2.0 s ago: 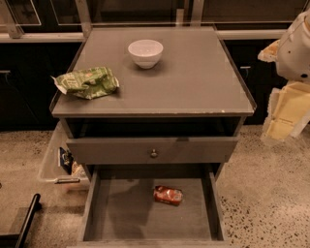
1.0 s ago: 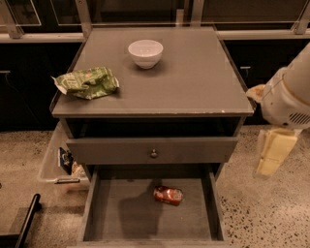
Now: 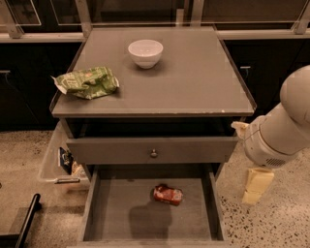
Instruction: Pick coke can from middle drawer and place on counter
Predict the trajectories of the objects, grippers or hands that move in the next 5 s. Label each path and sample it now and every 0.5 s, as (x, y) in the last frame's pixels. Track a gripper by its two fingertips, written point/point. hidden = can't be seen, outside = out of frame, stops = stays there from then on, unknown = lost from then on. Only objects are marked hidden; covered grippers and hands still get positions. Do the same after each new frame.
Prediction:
white gripper with yellow fingers: (232, 124)/(248, 202) (222, 137)/(232, 209) (210, 148)/(214, 214) (204, 154)/(206, 219) (201, 156)/(203, 221) (195, 162)/(195, 224) (186, 167)/(186, 227) (180, 170)/(180, 227) (175, 172)/(175, 226) (173, 173)/(173, 224) (171, 173)/(170, 222)

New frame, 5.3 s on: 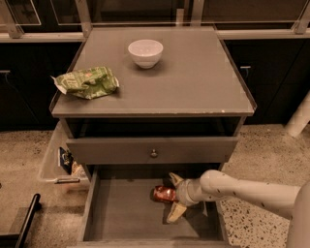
red coke can: (168, 195) (168, 195) (167, 195) (167, 195) (168, 197) (170, 198) (175, 193) (180, 186) (183, 178) (186, 169) (190, 145)
white gripper with yellow fingers: (170, 173)/(169, 221) (168, 178)/(167, 215) (167, 182)/(165, 209) (166, 185)/(164, 205) (168, 187)/(165, 206) (170, 187)/(167, 208) (174, 183)/(172, 204) (178, 175)/(177, 198) (181, 166)/(180, 190) (184, 157)/(184, 182) (187, 132)/(187, 159)

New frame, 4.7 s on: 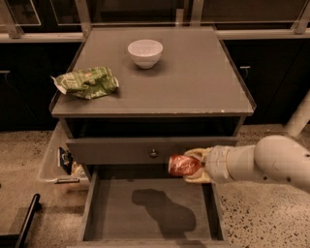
red coke can: (187, 166) (192, 135) (196, 103) (194, 87) (191, 71) (192, 62) (193, 61) (192, 66) (194, 71) stops
white gripper with yellow fingers: (185, 154)/(185, 180) (188, 121)/(188, 149) (192, 88)/(192, 119) (189, 72)/(190, 103) (186, 57)/(188, 87) (190, 47)/(188, 76) (191, 46)/(188, 73) (191, 52)/(188, 77) (193, 57)/(189, 80) stops

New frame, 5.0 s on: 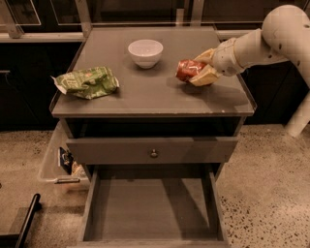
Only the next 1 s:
white gripper with yellow fingers: (194, 59)/(190, 82) (196, 54)/(192, 89) (198, 48)/(194, 96)

